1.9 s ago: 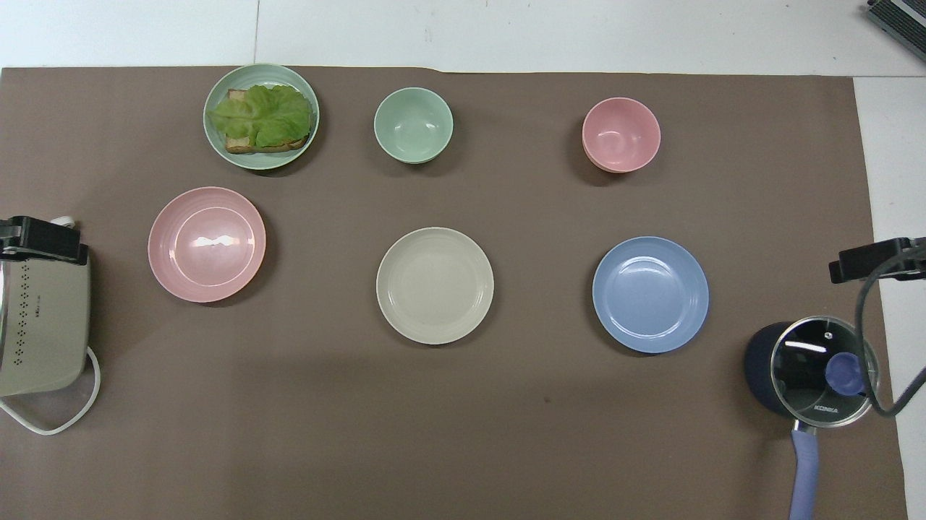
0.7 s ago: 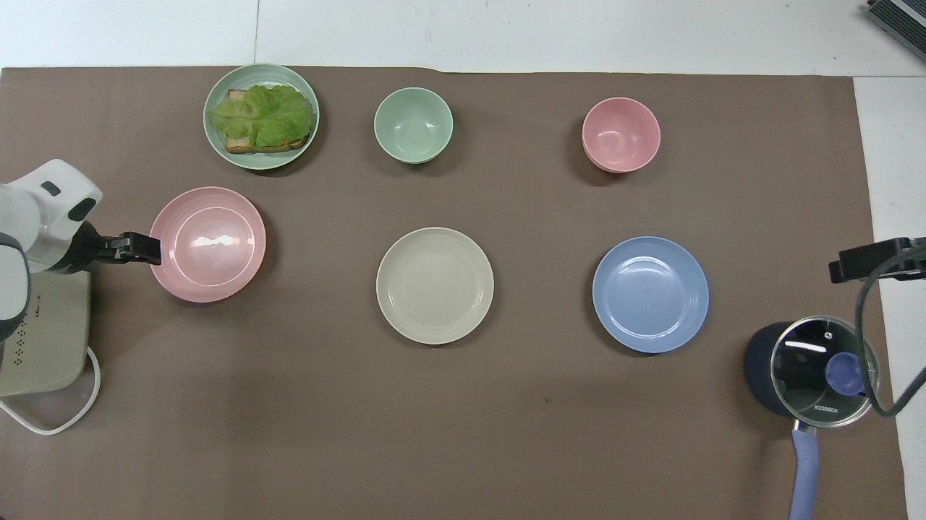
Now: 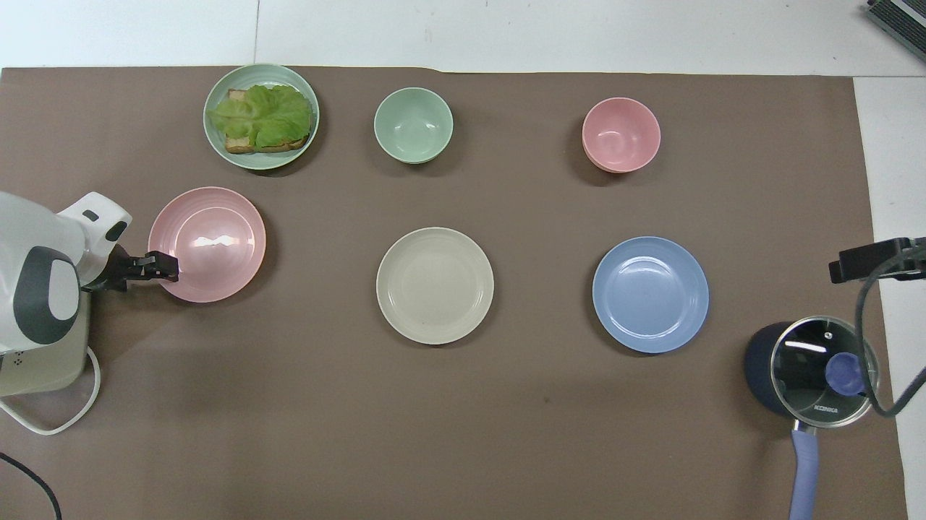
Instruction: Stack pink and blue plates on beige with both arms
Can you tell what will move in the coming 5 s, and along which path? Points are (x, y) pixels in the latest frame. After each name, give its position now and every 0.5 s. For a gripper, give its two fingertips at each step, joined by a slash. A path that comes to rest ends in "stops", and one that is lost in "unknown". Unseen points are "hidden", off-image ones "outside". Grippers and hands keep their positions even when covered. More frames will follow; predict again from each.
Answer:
pink plate: (207, 244) (207, 258) (211, 251) (306, 253) (410, 274) (441, 290) (437, 290) stops
robot's left gripper: (173, 276)/(126, 286) (158, 275)/(151, 276) (148, 265)/(145, 266) (246, 261)/(244, 262) (365, 279)/(362, 280) (385, 300)/(383, 301) (382, 300)/(379, 300) (396, 292)/(363, 299) (334, 260)/(281, 275) (140, 228)/(70, 241) (96, 230)/(15, 241)
robot's right gripper: (924, 267)/(839, 271) (924, 267)/(839, 271) (924, 267)/(839, 271) (924, 267)/(839, 271) (924, 267)/(839, 271) (924, 267)/(839, 271) (919, 265)/(834, 270) (903, 248)/(821, 252) (785, 262)/(724, 268) (734, 284)/(684, 293) (732, 297)/(685, 307)

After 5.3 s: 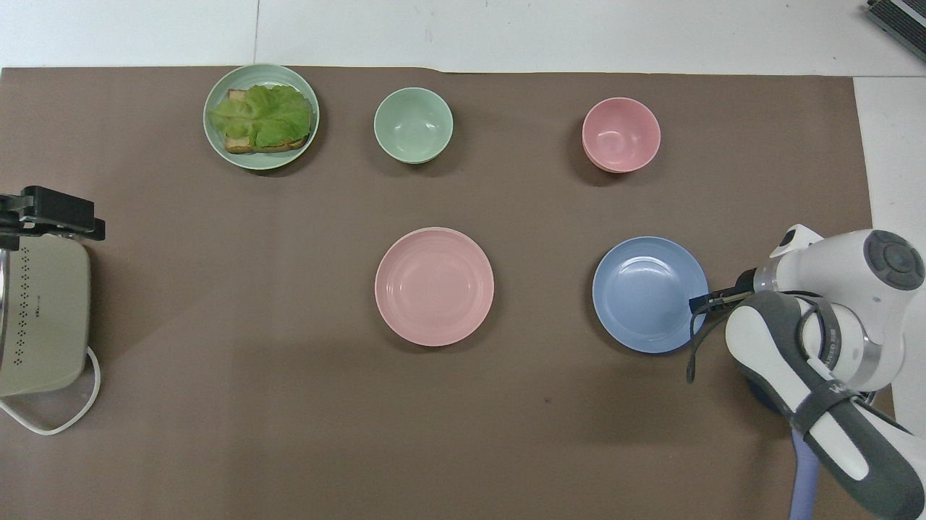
blue plate: (651, 295) (656, 297) (646, 283) (588, 265) (506, 269) (456, 271) (436, 277) stops
robot's right gripper: (726, 299)/(695, 305) (709, 301)/(704, 301) (717, 264)/(714, 264) (647, 250)/(644, 251) (538, 264)/(535, 264) (479, 278)/(477, 278) (498, 276)/(496, 276) (498, 282)/(495, 282) (520, 272)/(480, 273) (625, 228)/(565, 229) (758, 227)/(690, 225)

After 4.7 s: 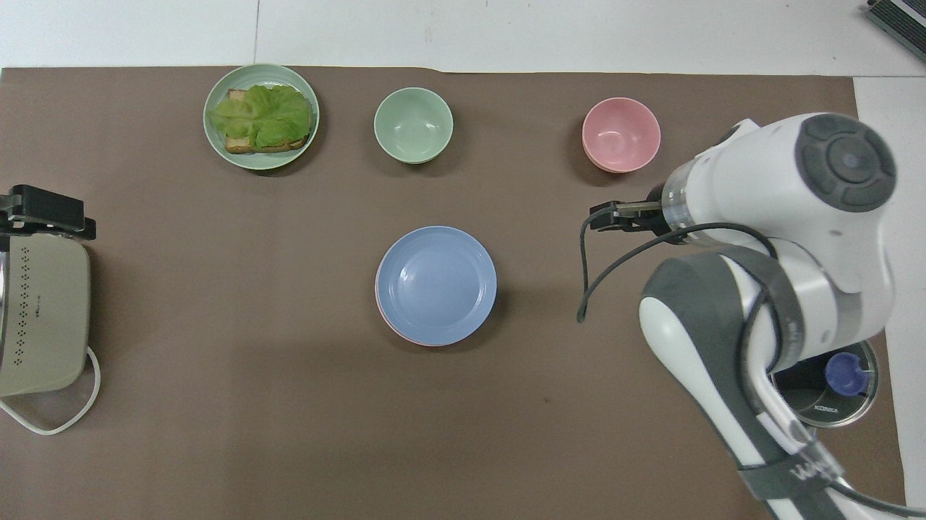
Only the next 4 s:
robot's right gripper: (666, 223)/(604, 223) (797, 240)/(726, 238) (910, 257)/(826, 254) (904, 257)/(819, 260) (915, 270)/(828, 274) stops

